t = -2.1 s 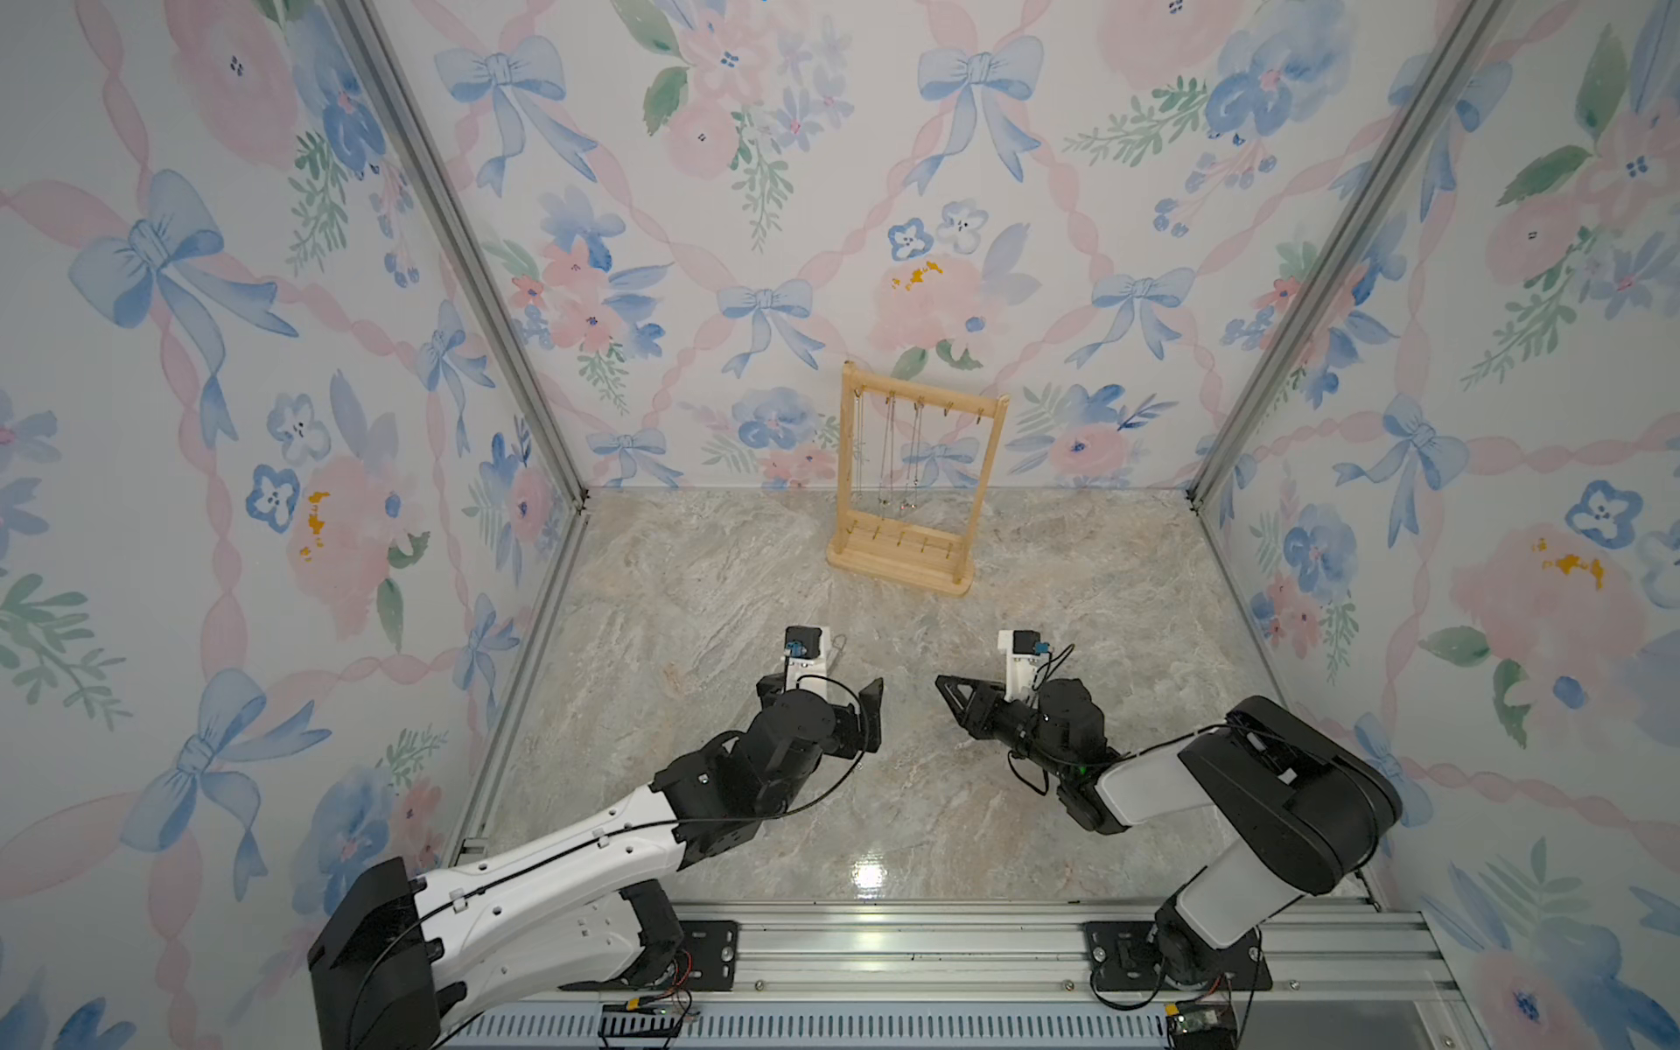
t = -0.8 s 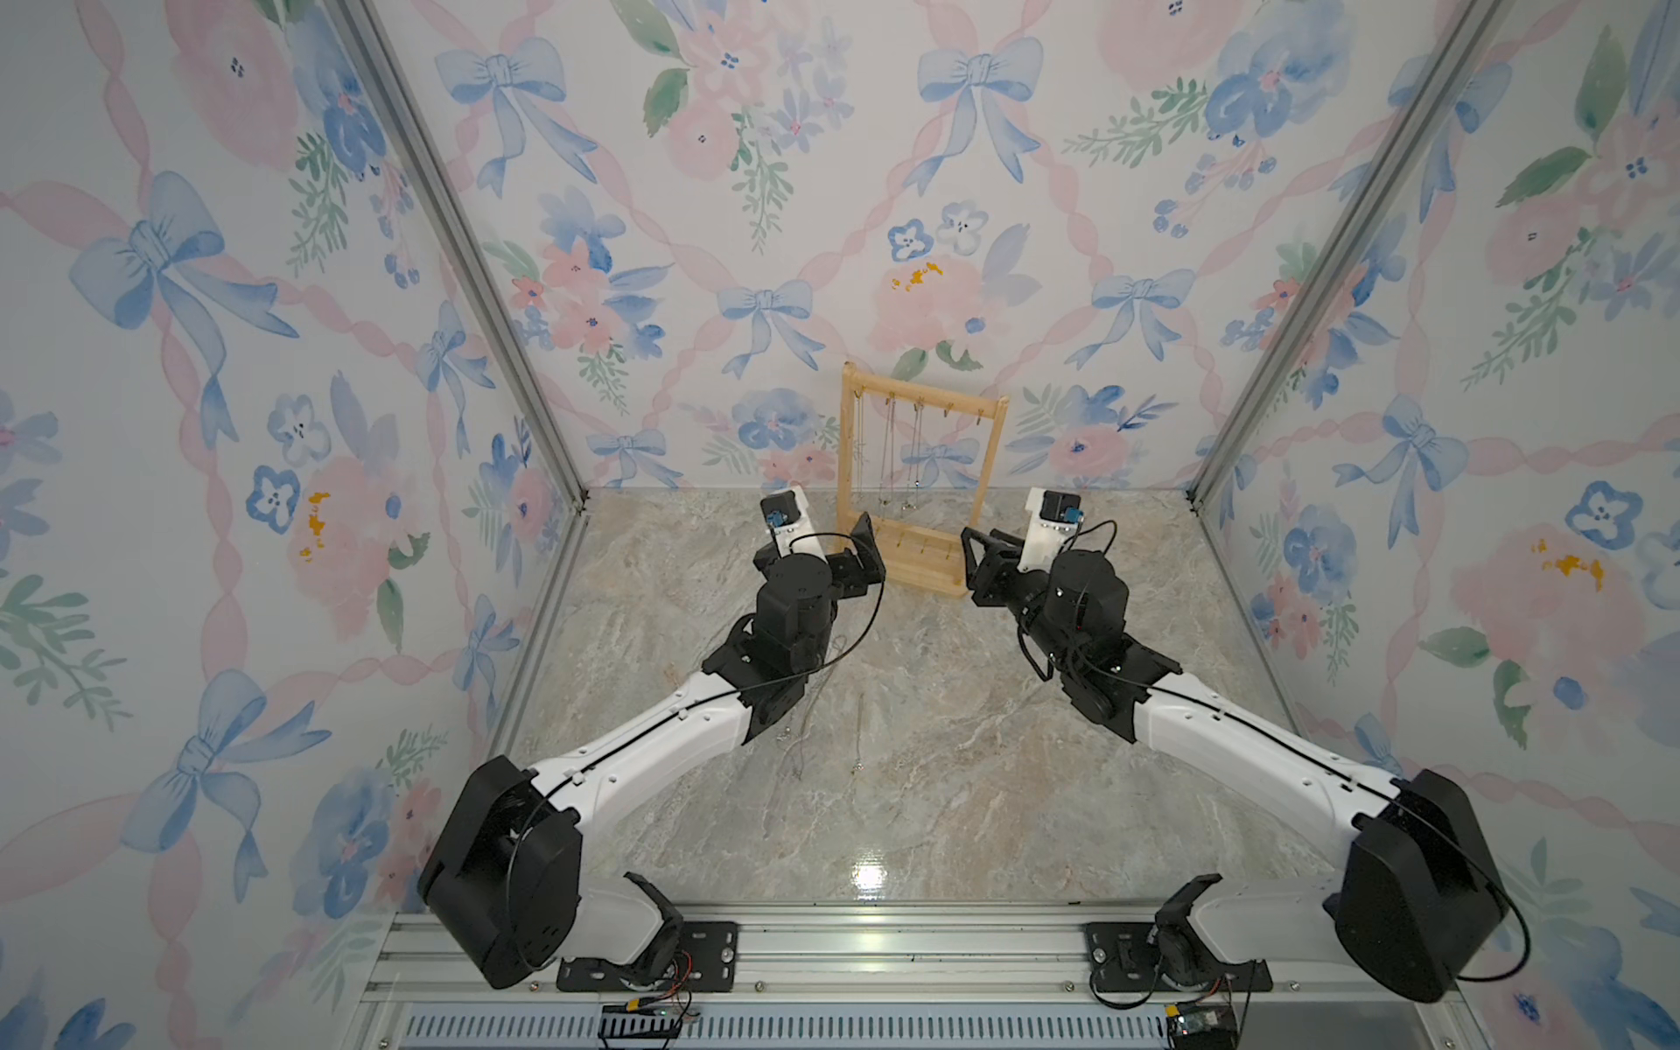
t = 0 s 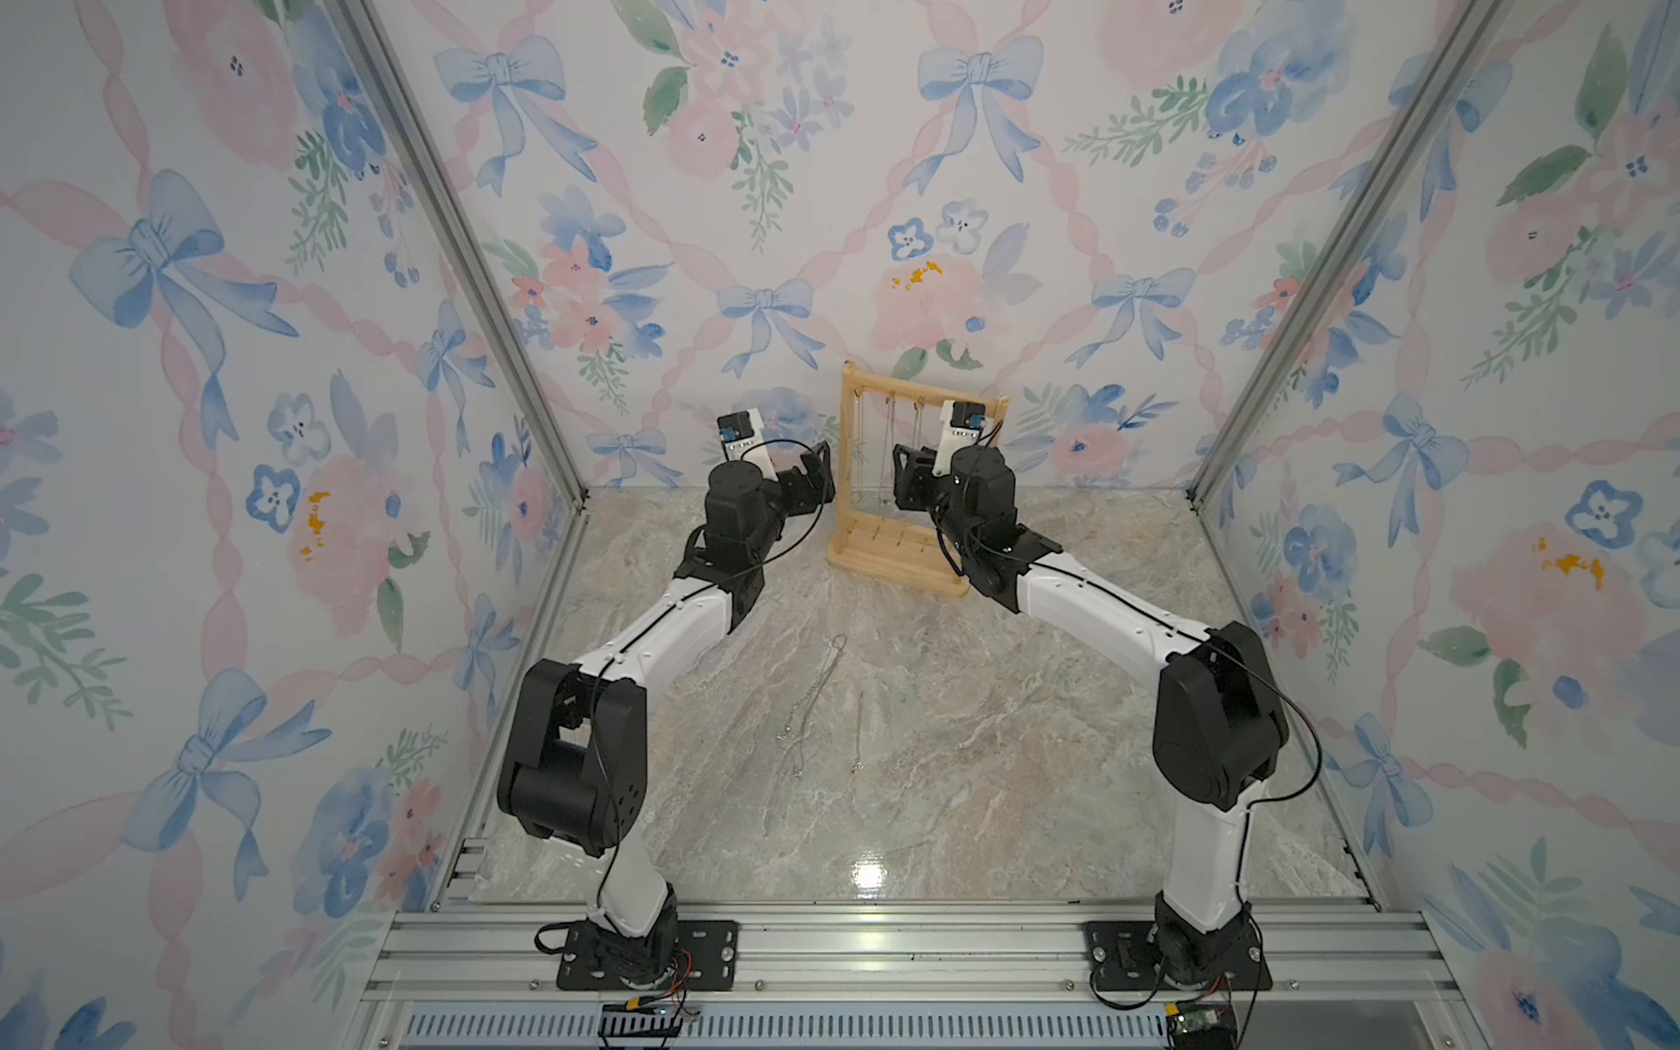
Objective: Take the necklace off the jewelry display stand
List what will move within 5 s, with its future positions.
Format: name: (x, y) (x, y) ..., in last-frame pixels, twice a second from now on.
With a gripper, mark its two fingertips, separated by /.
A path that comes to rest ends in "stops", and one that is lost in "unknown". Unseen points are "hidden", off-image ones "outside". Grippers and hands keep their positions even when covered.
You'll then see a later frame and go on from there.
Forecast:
robot's right gripper: (895, 448)/(919, 450) (898, 443)/(921, 446) (903, 436)/(924, 437) (906, 428)/(918, 428) (911, 425)/(912, 425) (912, 433)/(913, 433) (903, 429)/(934, 428) (891, 430)/(927, 428) (903, 421)/(934, 421) (921, 418)/(925, 418) (916, 423)/(917, 423)

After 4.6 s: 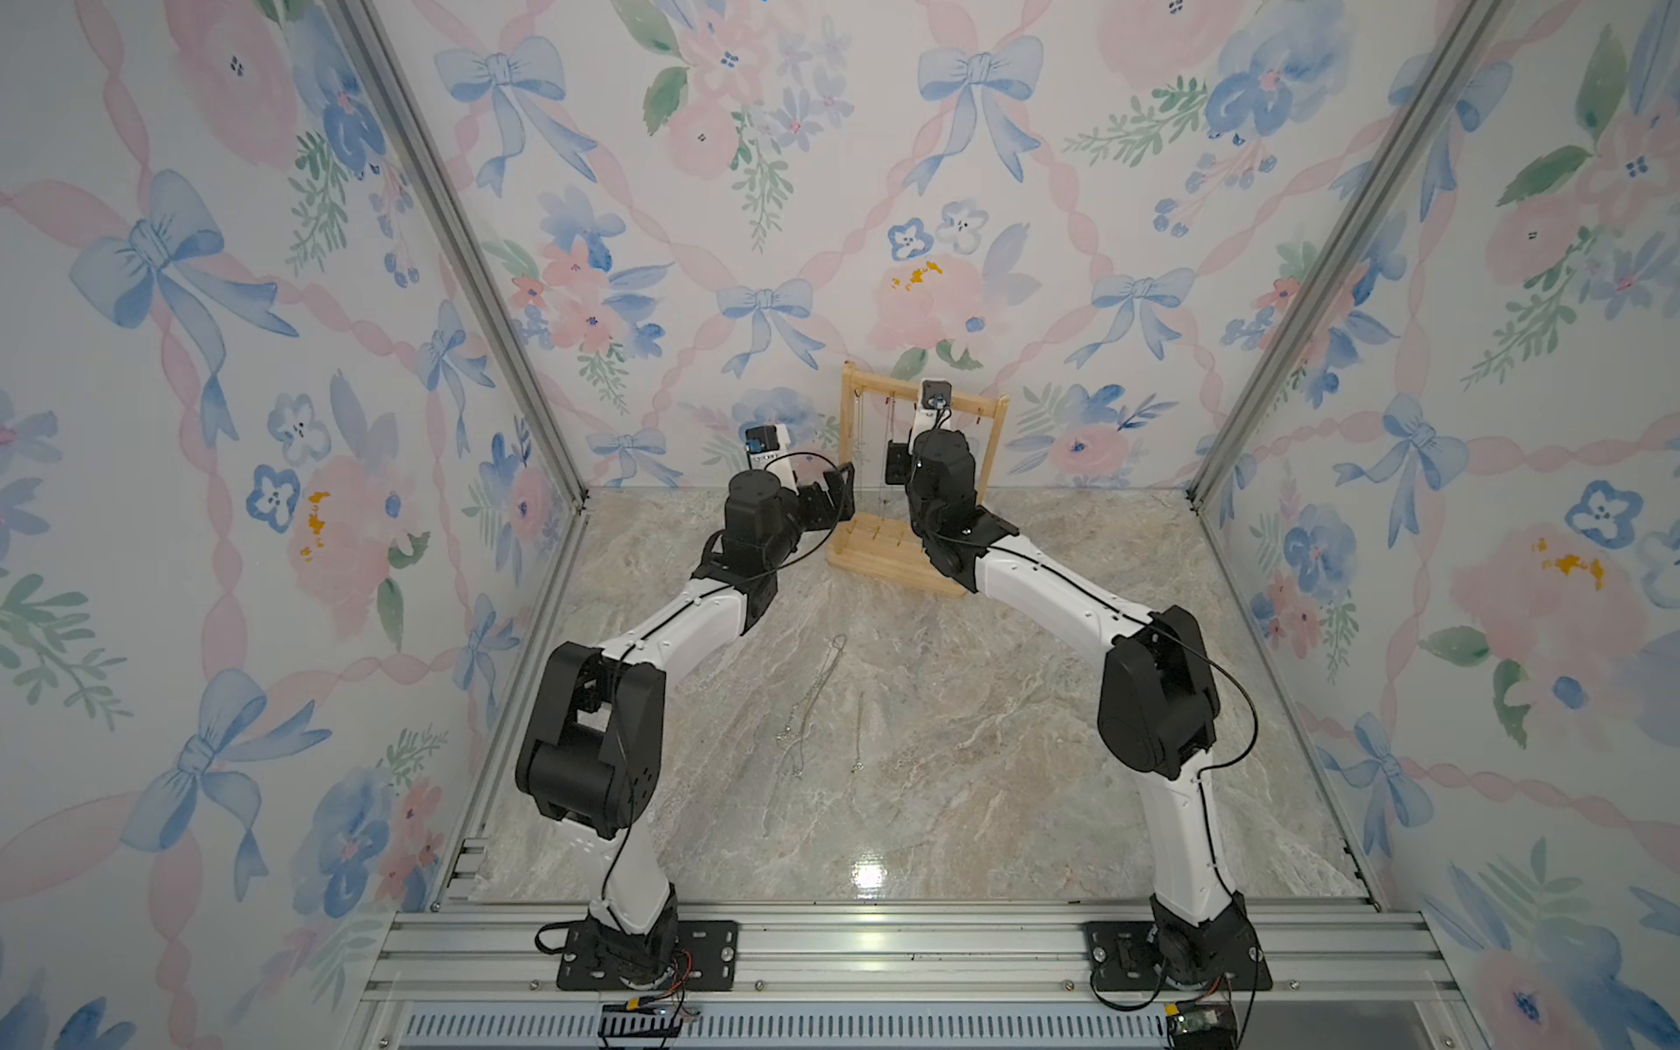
thin gold chain necklace: hidden (911, 465) (911, 465) (907, 465) (906, 460) (908, 443) (910, 443) (927, 466) (944, 482) (933, 487) (908, 491)
robot's left gripper: (796, 475)/(852, 467) (797, 475)/(852, 467) (798, 475)/(853, 468) (798, 476)/(853, 468) (801, 479)/(856, 472) (802, 481)/(857, 474) (805, 484)/(860, 477) (821, 471)/(878, 475) (880, 476)/(927, 505) (906, 492)/(949, 529) (890, 485)/(939, 516)
robot's right gripper: (920, 418)/(921, 418) (916, 423)/(917, 423) (911, 412)/(912, 412) (903, 408)/(904, 408) (907, 399)/(908, 399) (915, 377)/(916, 378) (918, 378)/(918, 378) (931, 400)/(932, 400) (967, 413)/(968, 414) (945, 426)/(946, 426) (912, 430)/(913, 430)

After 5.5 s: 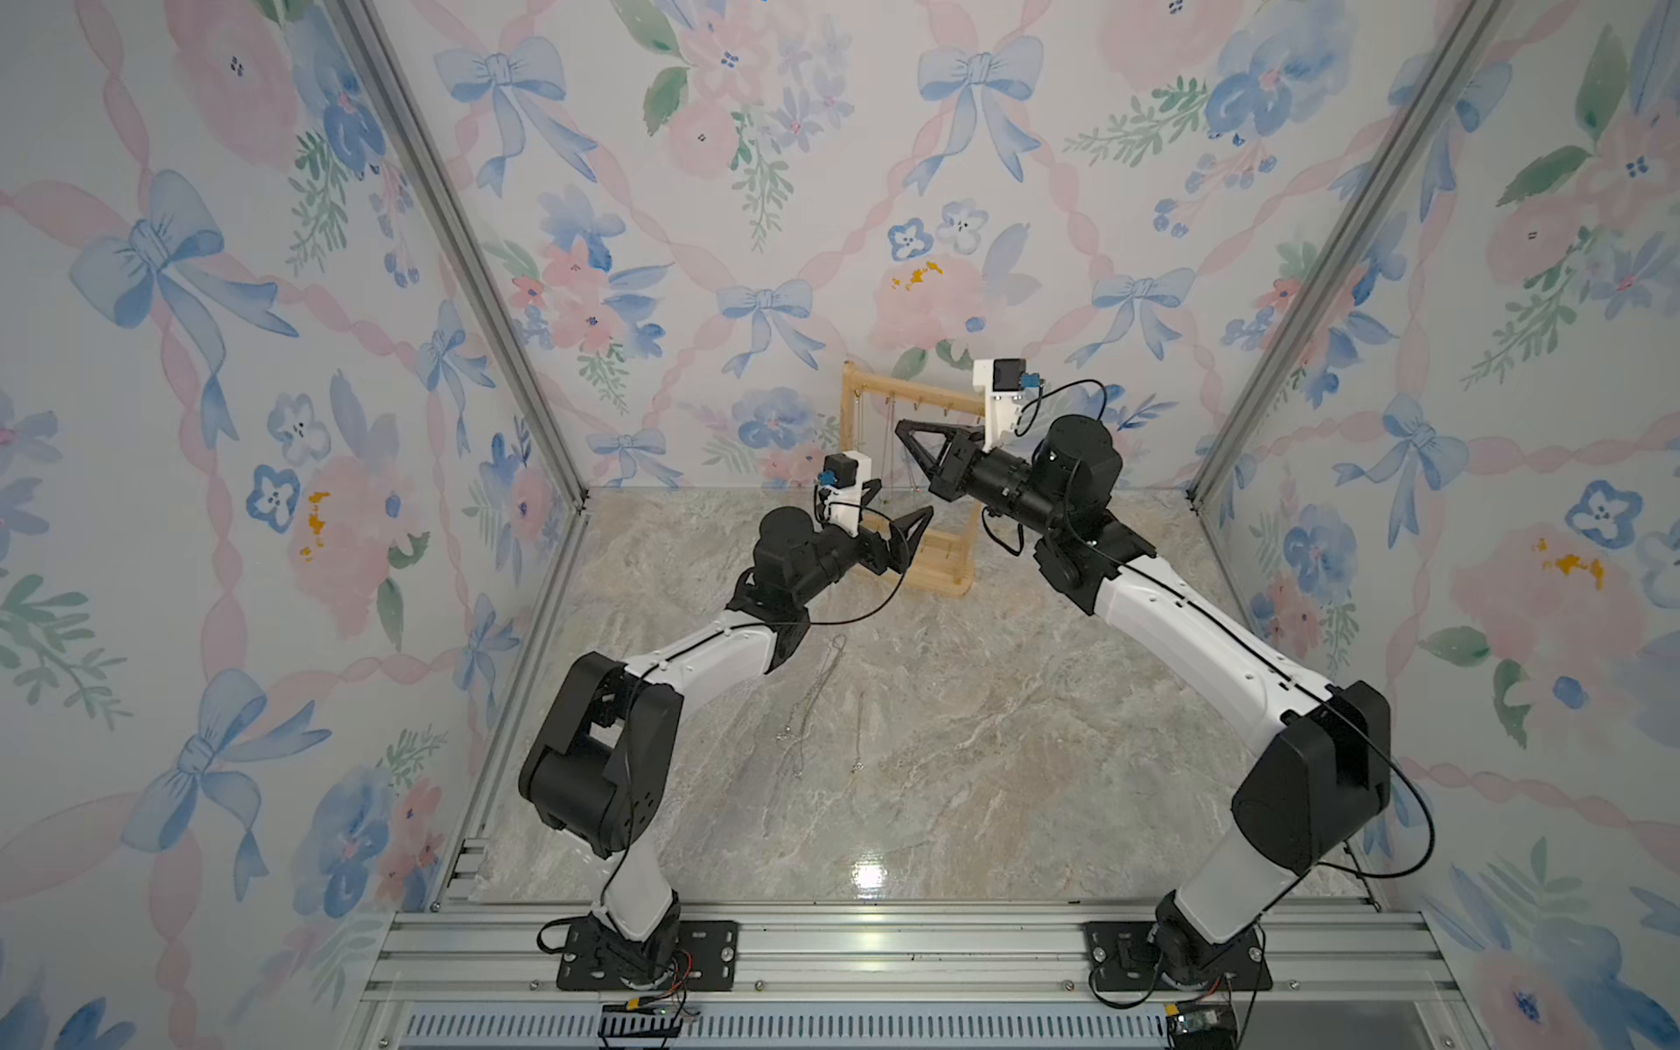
thin gold chain necklace: (895, 488) (879, 493) (879, 497) (927, 537) (971, 637) (964, 723) (939, 767) (928, 767) (922, 766) stops
robot's left gripper: (882, 484)/(931, 511) (892, 492)/(920, 509) (909, 500)/(913, 503) (940, 527)/(941, 528) (988, 650)/(989, 651) (970, 764)/(971, 765) (944, 799)/(946, 799) (936, 794)/(937, 794) (924, 786)/(930, 788) (899, 778)/(925, 786) (897, 776)/(917, 784)
robot's right gripper: (897, 427)/(897, 427) (875, 433)/(876, 433) (874, 440)/(874, 440) (931, 476)/(932, 475) (988, 586)/(989, 585) (979, 696)/(980, 695) (937, 719)/(938, 719) (927, 712)/(928, 712) (926, 715)/(927, 714) (922, 722)/(923, 722) (911, 708)/(912, 707)

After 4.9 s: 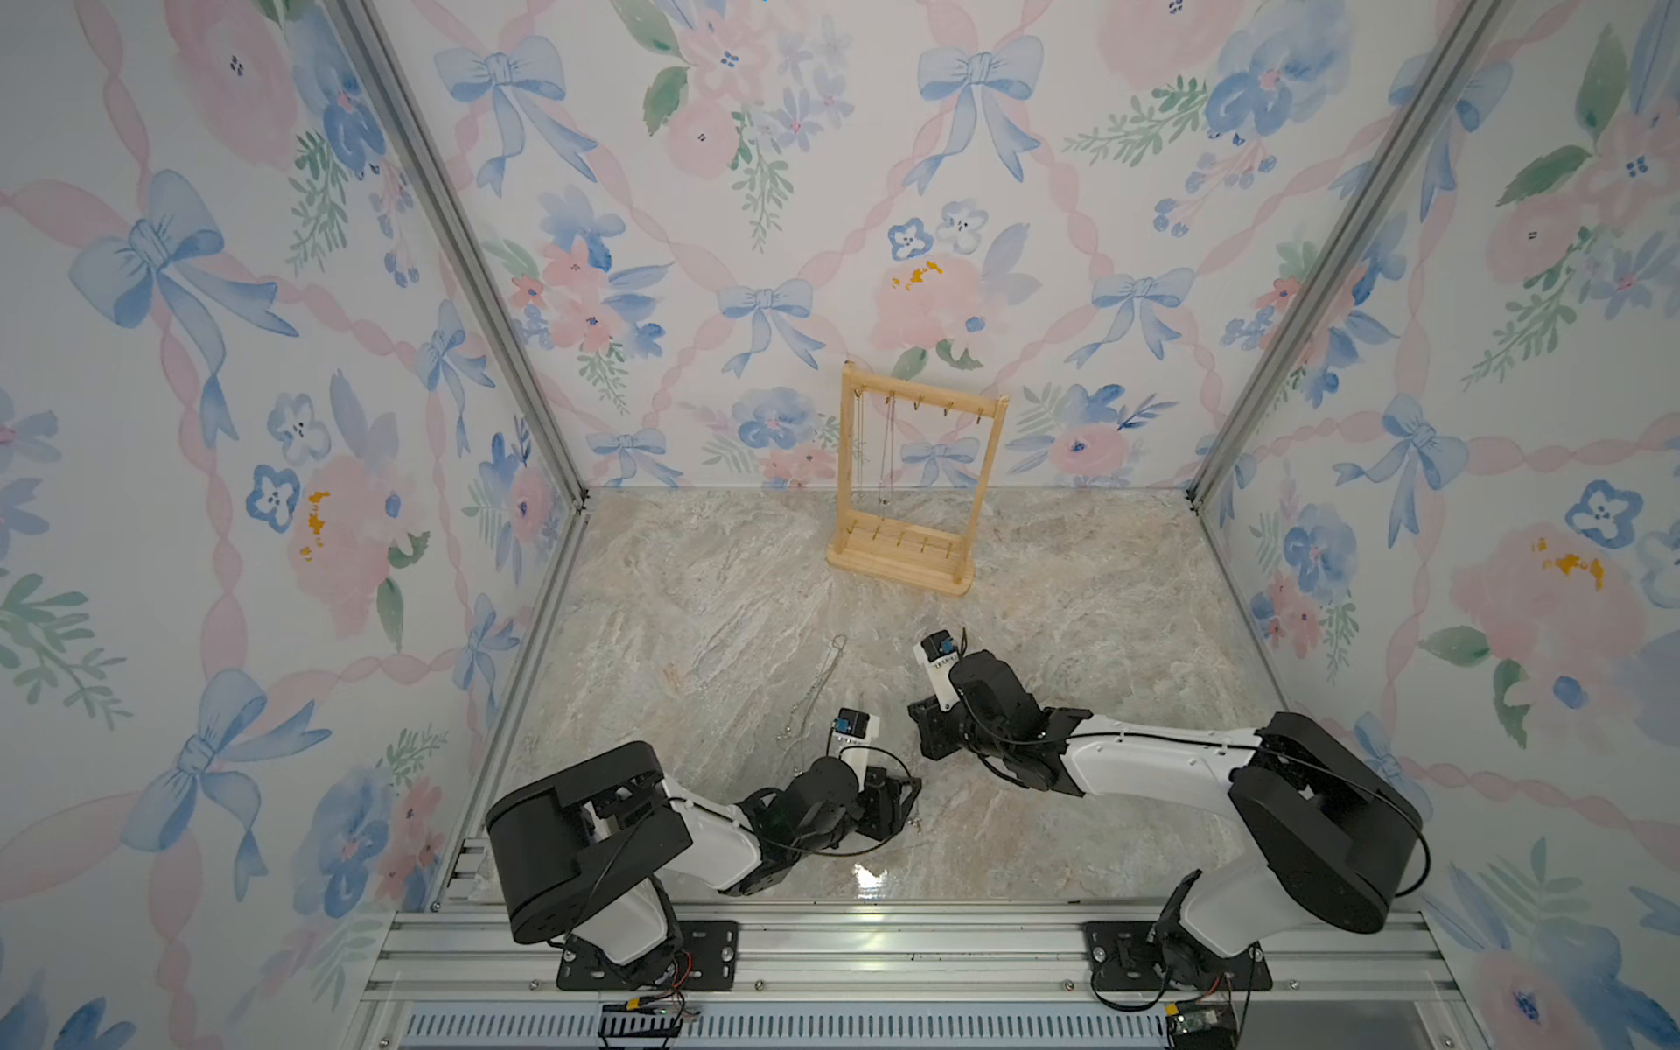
robot's left gripper: (886, 774)/(920, 785) (918, 787)/(922, 789) (913, 791)/(915, 792) (912, 778)/(916, 779) (913, 762)/(915, 762) (913, 776)/(915, 776) (910, 784)/(911, 784) (910, 790)/(911, 790) (909, 789)/(911, 789) (933, 727)/(953, 732) (895, 599)/(960, 614)
robot's right gripper: (911, 710)/(912, 710) (902, 690)/(903, 690) (900, 696)/(901, 695) (906, 692)/(907, 692) (903, 696)/(904, 696) (906, 693)/(906, 693) (906, 687)/(908, 687) (910, 678)/(918, 679) (924, 673)/(934, 674) (961, 653)/(978, 655) (1039, 625)/(1064, 627)

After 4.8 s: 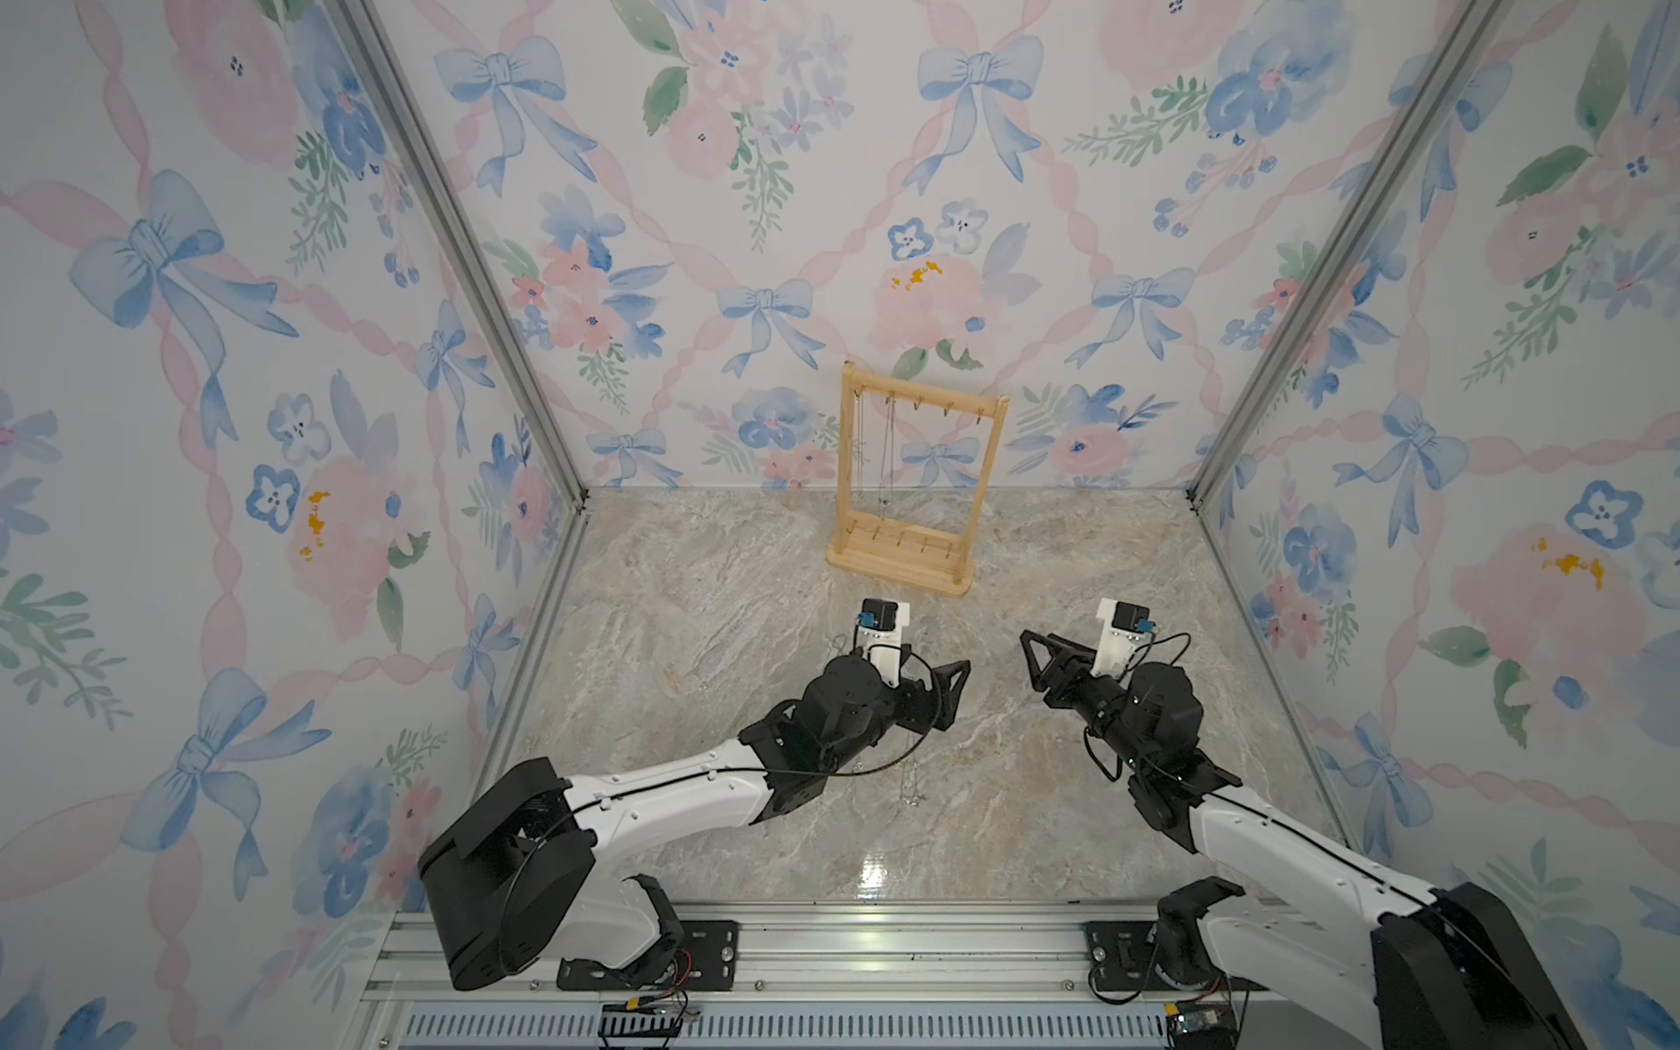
robot's left gripper: (912, 649)/(968, 666) (860, 530)/(929, 535) (799, 459)/(864, 448) (769, 500)/(825, 485) stops
robot's right gripper: (1023, 635)/(1046, 638) (1037, 625)/(1058, 625) (972, 547)/(990, 541) (877, 450)/(899, 448) (870, 436)/(893, 437) (871, 427)/(892, 428) (881, 414)/(890, 414) (885, 414)/(886, 414) (884, 418)/(885, 418) (869, 419)/(870, 419) (871, 408)/(872, 408)

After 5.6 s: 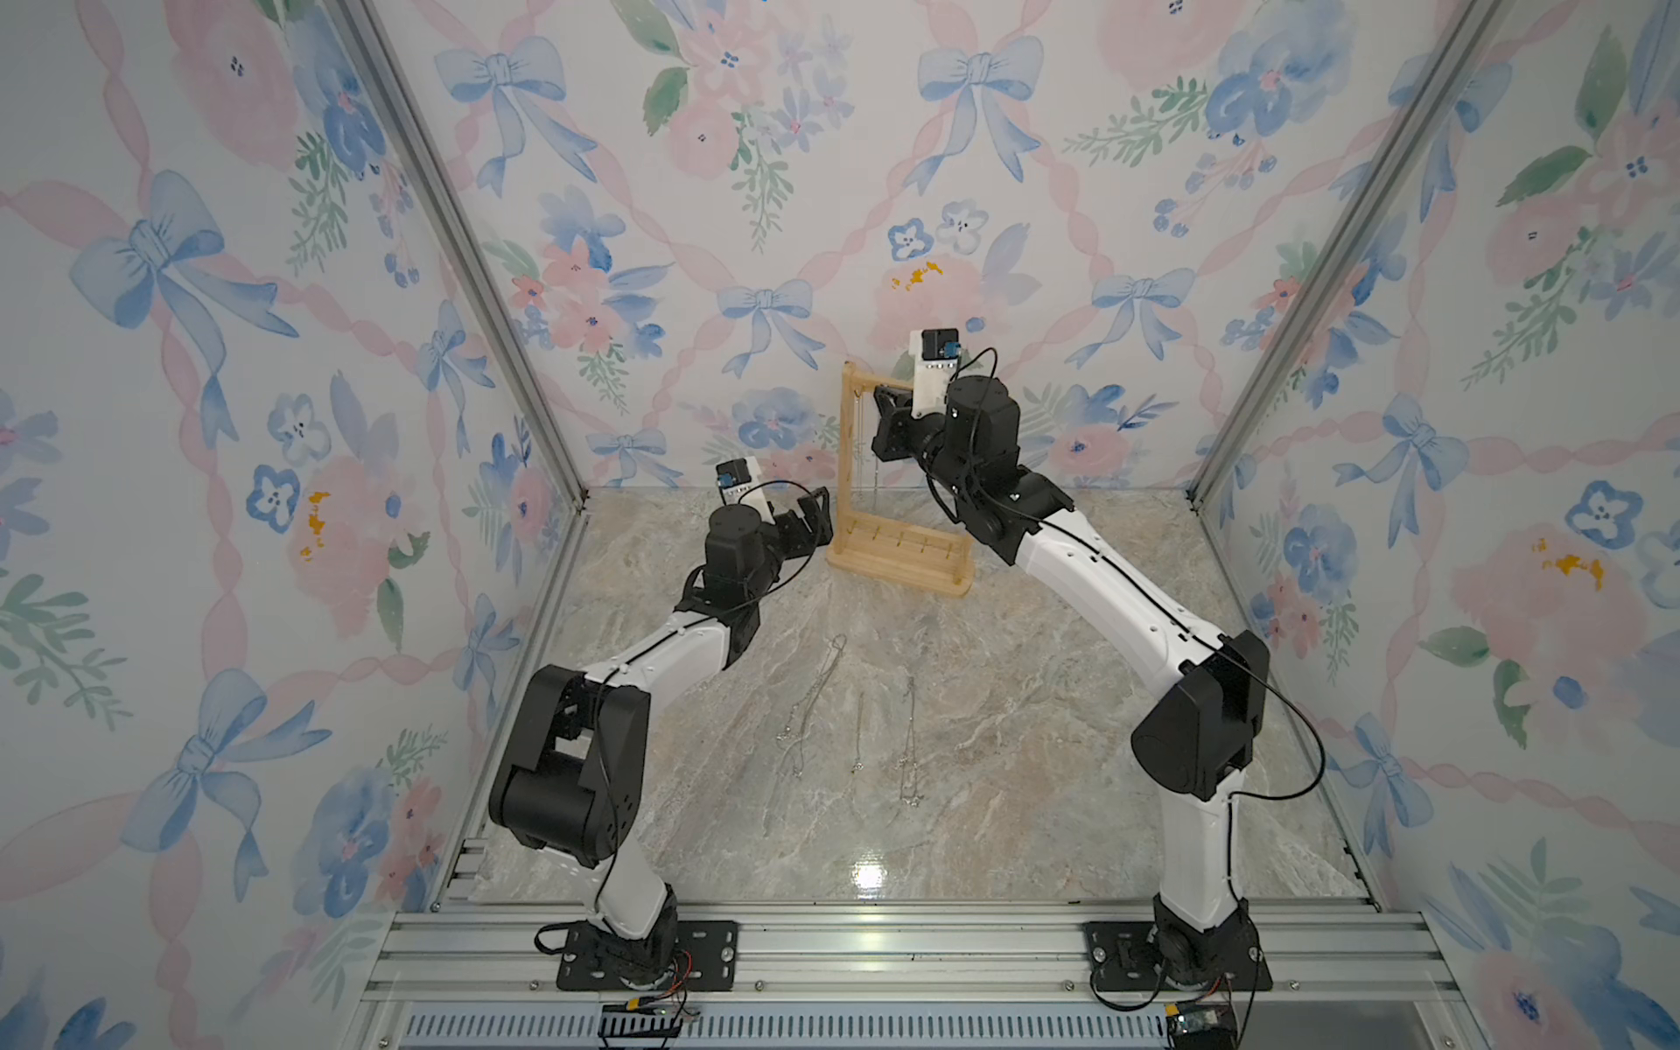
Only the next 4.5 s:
thin silver chain necklace: (877, 454) (892, 459) (955, 530) (994, 571) (1004, 593) (1009, 603) (1013, 607) (1020, 612) (1025, 640) (1024, 675)
robot's left gripper: (772, 505)/(826, 492) (776, 508)/(830, 498) (824, 493)/(875, 506) (935, 548)/(956, 598) (990, 592)/(991, 636) (1018, 611)/(1017, 650) (1025, 607)/(1028, 634) (1034, 619)/(1034, 621) (1043, 641)/(1044, 643) (1029, 732)/(1030, 734)
robot's right gripper: (878, 389)/(879, 388) (897, 399)/(898, 398) (965, 473)/(966, 473) (1010, 518)/(1011, 517) (1020, 538)/(1022, 538) (1022, 551)/(1023, 551) (1026, 554)/(1027, 553) (1035, 557)/(1036, 557) (1046, 586)/(1047, 586) (1020, 659)/(1021, 658)

